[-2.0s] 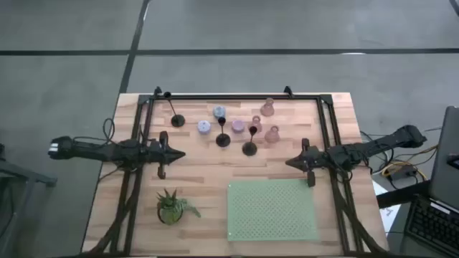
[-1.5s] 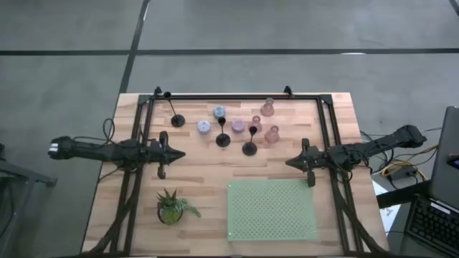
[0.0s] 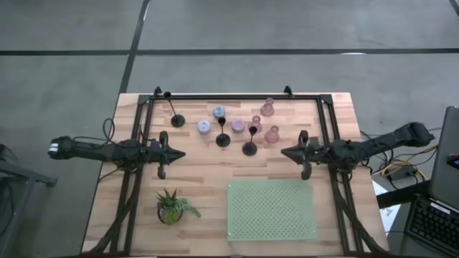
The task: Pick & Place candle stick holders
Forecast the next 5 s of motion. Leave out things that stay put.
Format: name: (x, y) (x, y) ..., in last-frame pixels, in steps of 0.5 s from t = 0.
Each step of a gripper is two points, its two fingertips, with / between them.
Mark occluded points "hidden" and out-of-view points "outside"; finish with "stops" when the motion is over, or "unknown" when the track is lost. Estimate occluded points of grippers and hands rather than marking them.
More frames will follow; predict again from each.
black candlestick holder: (250, 142) (250, 142) (250, 142) (250, 142) (250, 143) (250, 141) (251, 142) (251, 142) (255, 141) (263, 139) (272, 137)
robot's right gripper: (280, 151)/(280, 150) (259, 146)/(262, 138) (249, 145)/(253, 136) (249, 140)/(252, 133) (249, 138)/(250, 135) (251, 138)/(251, 136) (249, 136)/(252, 130) (247, 137)/(250, 131) (248, 134)/(249, 131) (249, 132)/(250, 131) (268, 128)/(268, 127)

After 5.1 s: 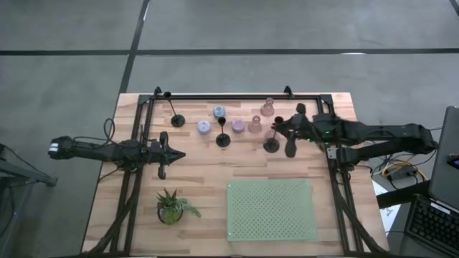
black candlestick holder: (273, 136) (294, 148) (303, 175) (312, 198) (314, 220) (315, 228) (314, 228) stops
robot's right gripper: (272, 127)/(273, 125) (295, 141)/(295, 139) (303, 170)/(302, 168) (316, 201)/(315, 199) (321, 230)/(320, 228) (322, 237)/(320, 235) (321, 230)/(319, 228) (320, 229)/(318, 227) (320, 229)/(314, 224) (322, 225)/(314, 217) (325, 213)/(318, 205)

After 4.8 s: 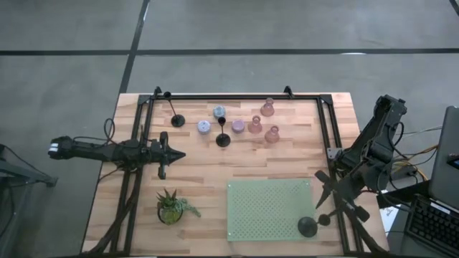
robot's left gripper: (186, 156)/(186, 156) (186, 156)/(186, 156) (186, 156)/(186, 156) (186, 156)/(186, 156) (186, 151)/(186, 151) (175, 125)/(175, 125) (188, 132)/(189, 133) (206, 130)/(211, 137) (213, 132)/(220, 140) (214, 127)/(221, 134) (223, 121)/(230, 128)
robot's right gripper: (325, 218)/(318, 210) (317, 197)/(314, 191) (305, 172)/(305, 170) (306, 153)/(306, 153) (309, 146)/(309, 146) stops

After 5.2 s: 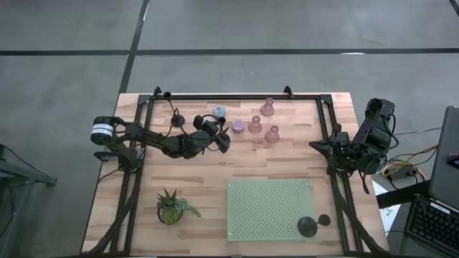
black candlestick holder: (222, 133) (222, 133) (222, 132) (232, 129) (244, 132) (255, 145) (273, 168) (280, 176) stops
robot's left gripper: (223, 120)/(229, 126) (225, 122)/(227, 123) (226, 122)/(227, 123) (237, 119)/(238, 120) (250, 121)/(250, 122) (262, 137)/(263, 137) (283, 157)/(283, 158) (291, 168)/(291, 169) (290, 171)/(290, 173) stops

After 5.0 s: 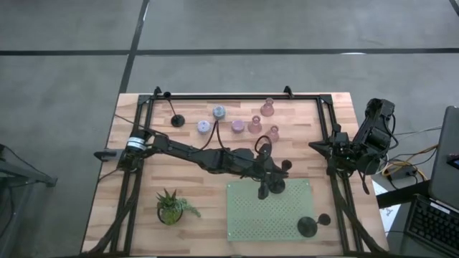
robot's left gripper: (288, 173)/(288, 176) (288, 170)/(288, 178) (288, 167)/(289, 180) (287, 165)/(287, 179) (274, 171)/(274, 185) (267, 174)/(268, 189) (234, 163)/(233, 178) (206, 156)/(205, 170) (192, 154)/(190, 167) (185, 154)/(183, 166) (181, 152)/(179, 164)
robot's right gripper: (309, 145)/(309, 145) (309, 145)/(309, 145) (309, 145)/(309, 145) (309, 146)/(309, 146) (307, 154)/(307, 154) (306, 172)/(306, 169) (304, 172)/(303, 164) (298, 178)/(296, 170) (288, 176)/(286, 168) (285, 179)/(283, 171) (283, 179)/(281, 172)

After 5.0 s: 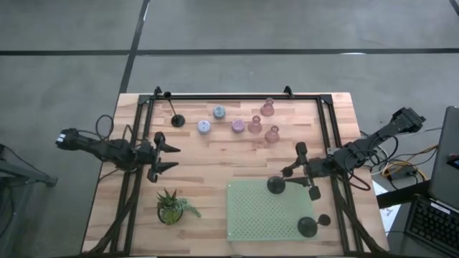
black candlestick holder: (280, 181) (280, 180) (280, 180) (280, 179) (283, 182) (294, 191) (305, 200) (313, 206) (312, 205) stops
robot's right gripper: (283, 179)/(281, 172) (281, 177)/(281, 175) (281, 176)/(281, 175) (282, 177)/(282, 176) (286, 178)/(286, 178) (305, 192)/(304, 191) (313, 202)/(313, 201) (317, 206)/(317, 206) (315, 205)/(315, 204) stops

